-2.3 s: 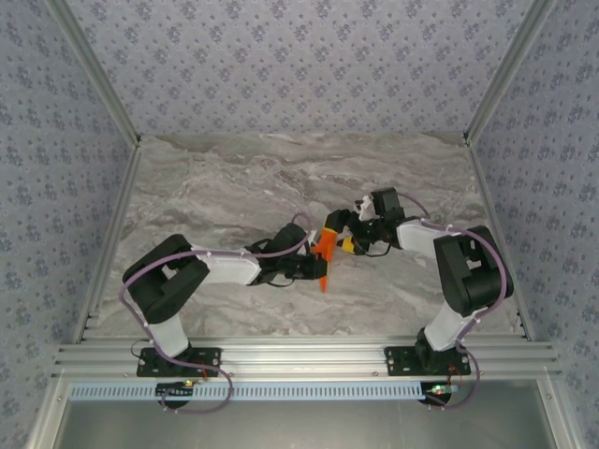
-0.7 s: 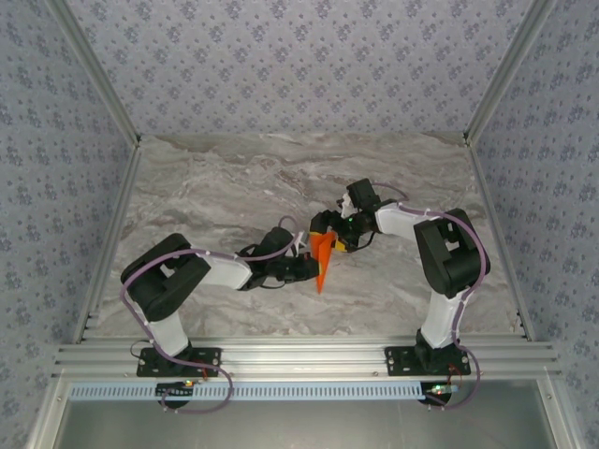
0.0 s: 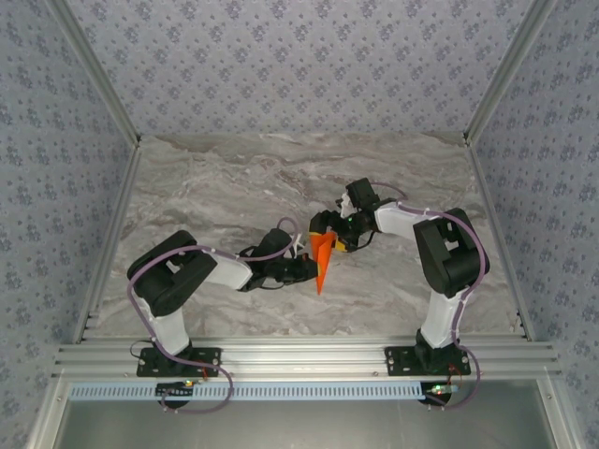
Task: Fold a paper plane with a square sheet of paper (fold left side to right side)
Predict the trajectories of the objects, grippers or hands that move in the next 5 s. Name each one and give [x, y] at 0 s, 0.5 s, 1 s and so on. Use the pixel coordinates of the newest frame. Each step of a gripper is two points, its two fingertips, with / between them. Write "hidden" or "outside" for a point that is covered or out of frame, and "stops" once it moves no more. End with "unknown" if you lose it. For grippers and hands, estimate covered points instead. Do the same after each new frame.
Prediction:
robot's left gripper: [319, 272]/[319, 272] [318, 272]/[318, 272] [318, 272]/[318, 272] [318, 272]/[318, 272] [318, 272]/[318, 272] [318, 271]/[319, 271] [311, 269]/[318, 266] [329, 268]/[334, 266] [326, 273]/[331, 271] [322, 278]/[327, 276] [322, 281]/[327, 279]
robot's right gripper: [309, 234]/[330, 246] [319, 232]/[338, 242] [328, 250]/[329, 250] [322, 252]/[322, 252] stops

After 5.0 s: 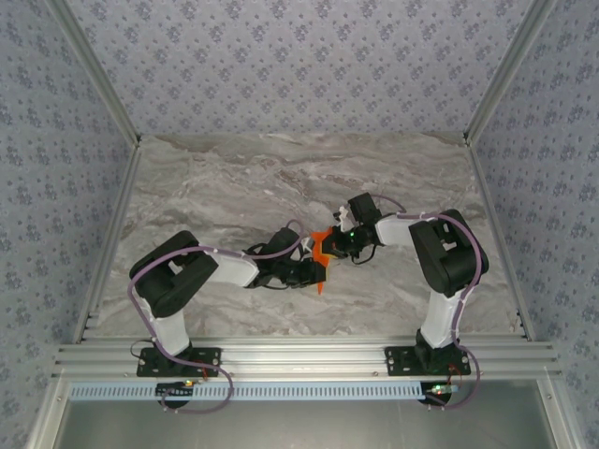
orange paper plane: [321, 254] [321, 254] [321, 254] [321, 254] [321, 254] [321, 254] [321, 254] [321, 254] [324, 249] [330, 233] [325, 241]
robot's left gripper: [322, 281]/[327, 279] [322, 282]/[327, 281] [323, 289]/[327, 287] [322, 288]/[326, 287] [320, 289]/[324, 288] [327, 280]/[332, 279] [323, 286]/[327, 286] [322, 287]/[324, 287] [322, 287]/[323, 286] [322, 287]/[323, 286] [320, 260]/[325, 258]
robot's right gripper: [320, 253]/[320, 253] [320, 253]/[320, 253] [320, 253]/[320, 253] [320, 254]/[320, 254] [320, 254]/[320, 254] [320, 253]/[320, 253] [320, 253]/[320, 253] [321, 253]/[321, 253] [324, 247]/[324, 247] [334, 225]/[334, 225] [326, 237]/[326, 237]

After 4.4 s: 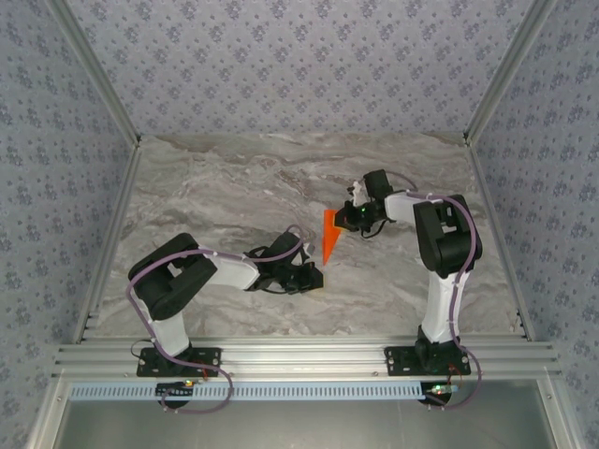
orange paper plane: [331, 231] [326, 240] stops
robot's left gripper: [322, 287]/[323, 286] [315, 269]/[320, 267] [326, 262]/[332, 260] [324, 267]/[327, 266] stops
robot's right gripper: [333, 225]/[333, 225] [328, 234]/[328, 234] [325, 238]/[325, 238] [326, 238]/[326, 238] [326, 238]/[326, 238] [329, 235]/[329, 235] [333, 229]/[333, 229] [347, 213]/[347, 213] [327, 248]/[327, 248] stops

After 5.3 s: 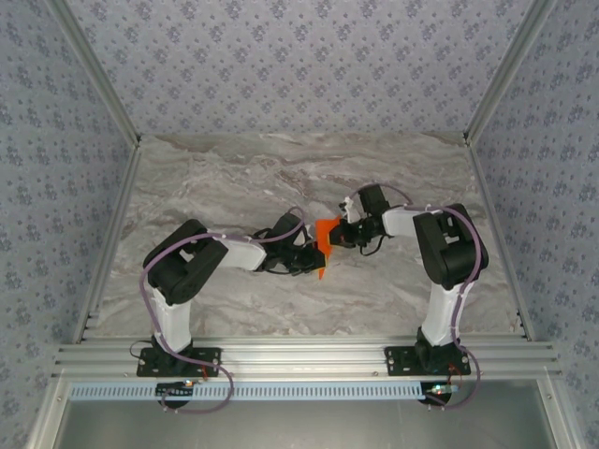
robot's left gripper: [325, 267]/[325, 267] [325, 267]/[325, 267] [325, 267]/[325, 267] [326, 266]/[326, 266] [327, 268]/[327, 268] [329, 271]/[330, 270] [326, 278]/[327, 278] [325, 282]/[325, 282] [309, 275]/[319, 274] [264, 252]/[284, 250] [252, 257]/[274, 254]
robot's right gripper: [328, 242]/[328, 242] [336, 228]/[336, 228] [341, 218]/[341, 218] [350, 213]/[350, 213] [328, 240]/[328, 240] [328, 240]/[328, 240] [328, 240]/[328, 240] [328, 241]/[328, 241] [330, 218]/[340, 220] [316, 247]/[335, 245] [326, 245]/[338, 244]

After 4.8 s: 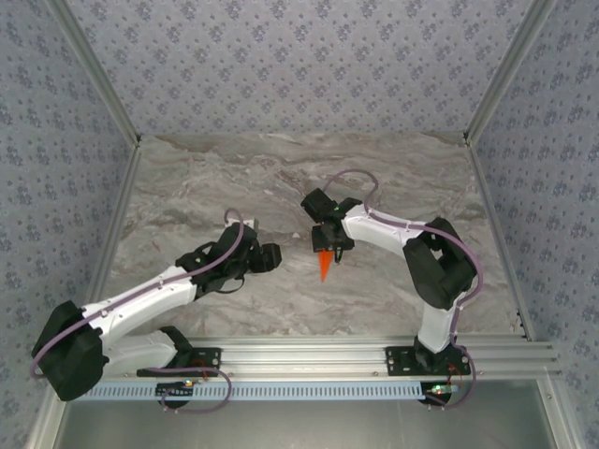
orange paper plane: [327, 244] [327, 242] [334, 246] [342, 252] [343, 254] [343, 254] [342, 254] [337, 254] [334, 229] [331, 204] [328, 199]
robot's left gripper: [255, 255]/[276, 252] [251, 257]/[273, 255] [247, 255]/[269, 252] [241, 253]/[270, 250] [237, 249]/[268, 244] [237, 249]/[268, 245] [237, 249]/[268, 245] [237, 250]/[268, 245] [232, 243]/[264, 242] [228, 246]/[260, 246] [228, 248]/[260, 248]
robot's right gripper: [322, 245]/[339, 244] [334, 242]/[334, 242] [337, 247]/[337, 248] [345, 246]/[361, 246] [343, 266]/[359, 267] [342, 268]/[355, 269] [341, 269]/[348, 269] [335, 269]/[339, 269] [328, 204]/[329, 204] [328, 206]/[331, 206] [324, 211]/[333, 211]

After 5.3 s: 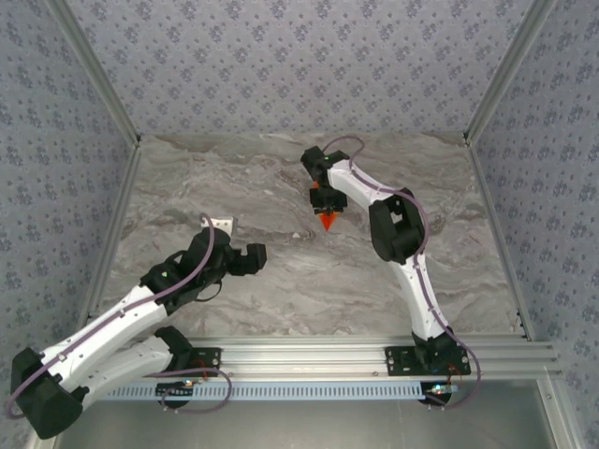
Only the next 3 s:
robot's left gripper: [228, 248]/[260, 249] [205, 241]/[235, 231] [166, 220]/[199, 210] [168, 227]/[201, 223] [173, 222]/[204, 220] [170, 215]/[201, 212] [170, 215]/[201, 212]
robot's right gripper: [323, 212]/[332, 212] [325, 202]/[344, 199] [397, 209]/[433, 214] [410, 234]/[443, 239] [402, 218]/[434, 218] [394, 220]/[425, 219] [396, 217]/[428, 217]

